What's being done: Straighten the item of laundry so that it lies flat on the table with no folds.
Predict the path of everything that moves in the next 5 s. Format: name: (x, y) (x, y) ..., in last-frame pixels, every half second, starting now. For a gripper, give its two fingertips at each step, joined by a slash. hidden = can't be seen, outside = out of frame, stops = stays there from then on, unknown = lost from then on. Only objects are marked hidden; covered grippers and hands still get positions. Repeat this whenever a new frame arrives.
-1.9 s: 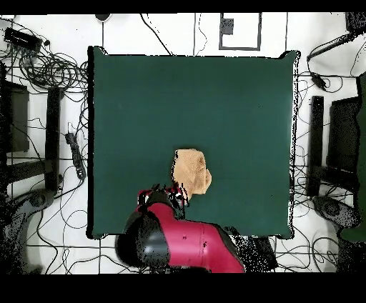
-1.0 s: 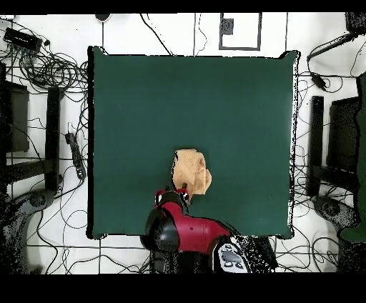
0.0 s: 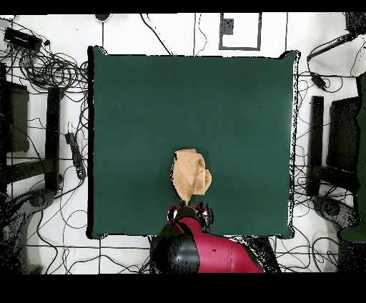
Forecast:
orange towel: (190, 173) (190, 173) (190, 173) (190, 173) (189, 174) (189, 174) (188, 174) (186, 173) (184, 175) (181, 179) (177, 182)
gripper: (186, 203)/(199, 204) (183, 207)/(195, 206) (176, 210)/(188, 209) (176, 204)/(187, 203) (173, 199)/(184, 197) (173, 200)/(184, 198) (179, 199)/(180, 199) (174, 197)/(174, 197) (166, 199)/(166, 199) (160, 204)/(160, 204) (151, 207)/(151, 207)

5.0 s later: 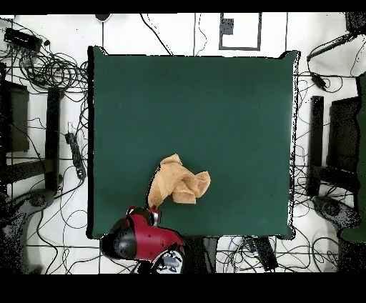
orange towel: (177, 182) (169, 188) (164, 195) (163, 196) (163, 199) (164, 204) (164, 208) stops
gripper: (151, 207)/(151, 207) (135, 214)/(135, 214) (125, 225)/(126, 225) (124, 227)/(124, 227) (124, 229)/(125, 229) (130, 245)/(130, 245) (135, 250)/(136, 251) (134, 241)/(143, 246) (133, 231)/(142, 236) (131, 212)/(141, 217) (128, 196)/(138, 203)

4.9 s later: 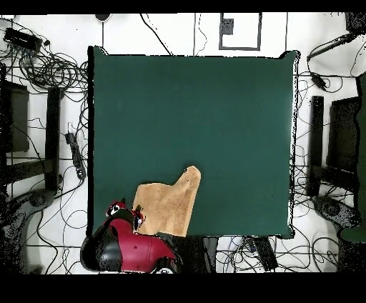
gripper: (128, 199)/(138, 205) (132, 189)/(141, 197) (146, 185)/(152, 194) (156, 189)/(159, 199) (153, 184)/(156, 194) (141, 177)/(144, 188) (150, 169)/(152, 180) (155, 171)/(157, 181) (155, 171)/(157, 181) (154, 171)/(157, 181) (156, 174)/(158, 183)

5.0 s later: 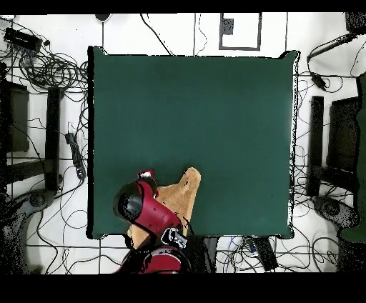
gripper: (155, 172)/(158, 182) (156, 177)/(157, 179) (154, 171)/(157, 180) (154, 171)/(157, 181) (145, 174)/(149, 184) (139, 178)/(143, 188) (154, 174)/(157, 185) (162, 172)/(165, 182) (158, 171)/(161, 181) (133, 183)/(135, 194) (116, 198)/(119, 209)

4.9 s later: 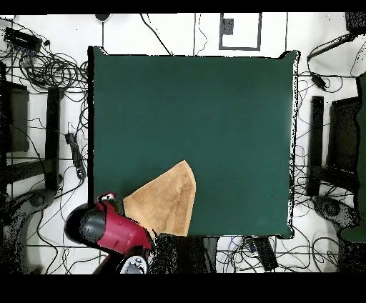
orange towel: (161, 206) (161, 206) (161, 206) (161, 206) (161, 206) (161, 206) (159, 205) (155, 205) stops
gripper: (118, 197)/(121, 208) (139, 188)/(141, 199) (145, 180)/(148, 191) (140, 177)/(142, 188) (130, 177)/(133, 188) (129, 182)/(132, 193) (127, 192)/(130, 202) (119, 198)/(123, 207) (117, 201)/(121, 211) (118, 201)/(122, 211) (121, 207)/(121, 207)

